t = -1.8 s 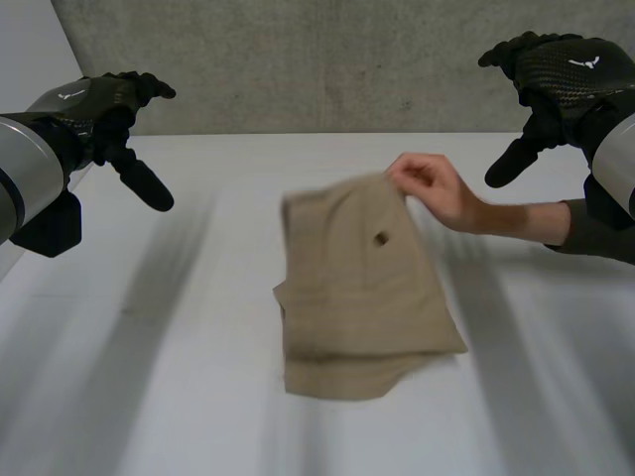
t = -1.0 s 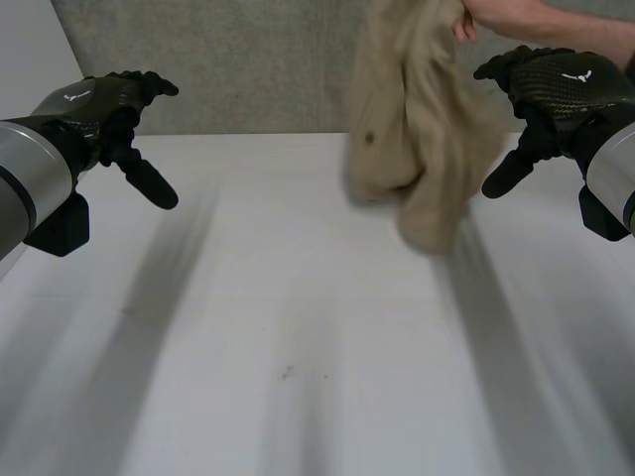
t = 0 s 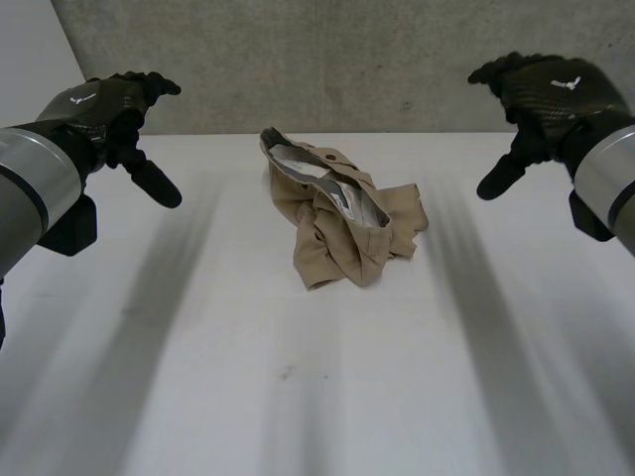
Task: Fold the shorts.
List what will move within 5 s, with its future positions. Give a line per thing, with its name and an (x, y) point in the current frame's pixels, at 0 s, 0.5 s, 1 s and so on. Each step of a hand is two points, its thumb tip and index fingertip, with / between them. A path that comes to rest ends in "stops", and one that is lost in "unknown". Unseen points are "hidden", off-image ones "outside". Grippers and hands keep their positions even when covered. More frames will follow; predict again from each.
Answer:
khaki shorts: (344, 211) (350, 211) (355, 211) (361, 219) (318, 215) (242, 201) (246, 246) (275, 267) (304, 287) (321, 299) (321, 298)
left robot hand: (176, 202)/(180, 91) (195, 215)/(200, 110) (215, 227)/(220, 128) (241, 248)/(246, 167) (206, 184)/(212, 154) (178, 51)/(187, 33) (272, 116)/(283, 77) (247, 228)/(263, 171) (222, 340)/(243, 264) (201, 402)/(220, 320) (196, 381)/(203, 326)
right robot hand: (482, 193)/(469, 80) (447, 180)/(430, 91) (411, 166)/(391, 102) (380, 164)/(357, 122) (364, 196)/(345, 161) (362, 225)/(350, 194) (388, 273)/(375, 247) (421, 312)/(395, 274) (454, 350)/(415, 301) (472, 364)/(430, 313) (470, 347)/(437, 309)

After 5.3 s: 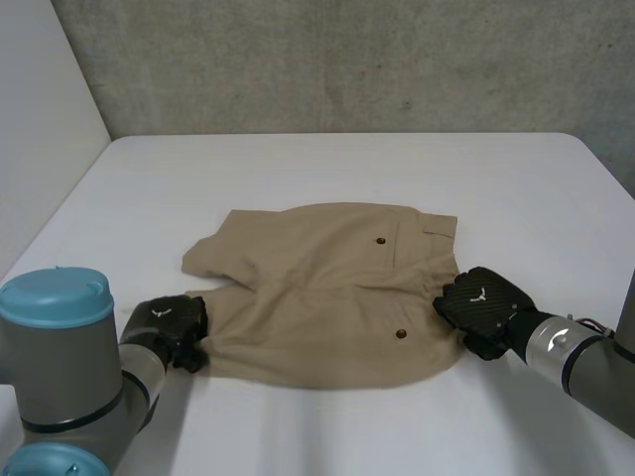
khaki shorts: (321, 296) (323, 307) (325, 319) (319, 256) (319, 252) (319, 252) (323, 249) (324, 247) (327, 236) (333, 319) (312, 349)
left robot hand: (202, 363)/(204, 335) (199, 290)/(202, 262) (195, 216)/(199, 188) (225, 166)/(221, 81) (224, 283)/(233, 197) (207, 384)/(226, 309) (208, 348)/(220, 283) (207, 332)/(219, 280) (202, 288)/(209, 256) (183, 403)/(195, 365) (207, 360)/(237, 262)
right robot hand: (467, 341)/(442, 313) (481, 275)/(461, 248) (494, 209)/(480, 182) (463, 179)/(443, 107) (455, 337)/(413, 260) (452, 336)/(425, 290) (444, 319)/(422, 282) (446, 303)/(424, 274) (450, 287)/(434, 257) (500, 399)/(459, 361) (489, 400)/(453, 364)

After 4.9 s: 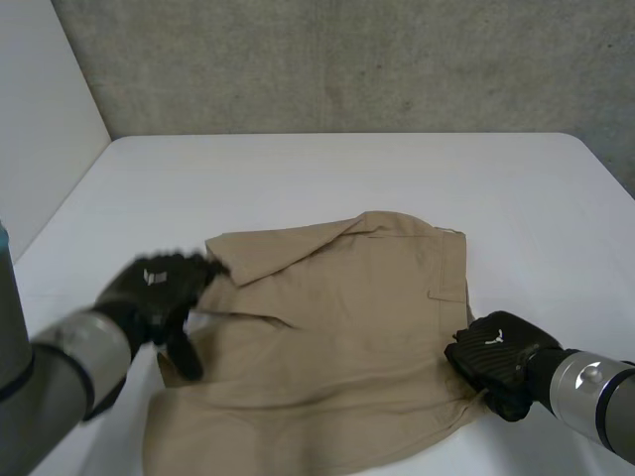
khaki shorts: (312, 349) (312, 349) (310, 343) (311, 335) (314, 324) (315, 321) (319, 315) (331, 315) (347, 344) (346, 328) (345, 288)
left robot hand: (195, 376)/(227, 271) (255, 297)/(275, 225) (195, 149)/(201, 99) (225, 274)/(236, 225) (219, 422)/(243, 379) (221, 473)/(254, 421) (211, 454)/(233, 384) (201, 413)/(218, 371) (203, 443)/(226, 398) (251, 314)/(266, 281) (264, 225)/(279, 189)
right robot hand: (490, 401)/(454, 365) (483, 398)/(449, 362) (480, 395)/(449, 358) (472, 365)/(449, 334) (460, 331)/(445, 307) (452, 329)/(436, 304) (453, 329)/(438, 304) (474, 354)/(451, 322) (541, 408)/(494, 362) (504, 333)/(476, 300) (485, 244)/(468, 198)

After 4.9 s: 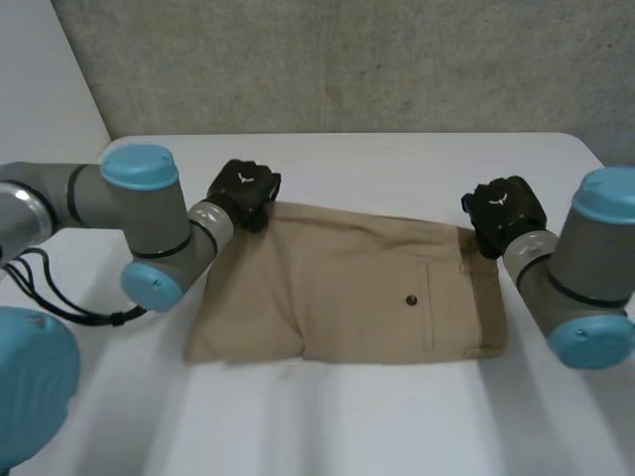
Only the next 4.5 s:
khaki shorts: (345, 288) (343, 291) (343, 291) (353, 292) (363, 294) (370, 296) (378, 304) (372, 313) (358, 320) (349, 323)
left robot hand: (262, 223)/(274, 196) (270, 231)/(301, 159) (255, 312)/(284, 216) (247, 328)/(275, 229) (239, 343)/(267, 241) (238, 349)/(266, 247) (236, 346)/(264, 243) (254, 349)/(273, 252) (284, 359)/(289, 274) (303, 366)/(299, 288)
right robot hand: (485, 249)/(468, 210) (482, 225)/(464, 151) (491, 346)/(466, 278) (520, 329)/(497, 268) (549, 311)/(528, 258) (530, 314)/(517, 282) (484, 276)/(463, 245) (438, 276)/(410, 230) (404, 318)/(378, 256) (384, 344)/(359, 272)

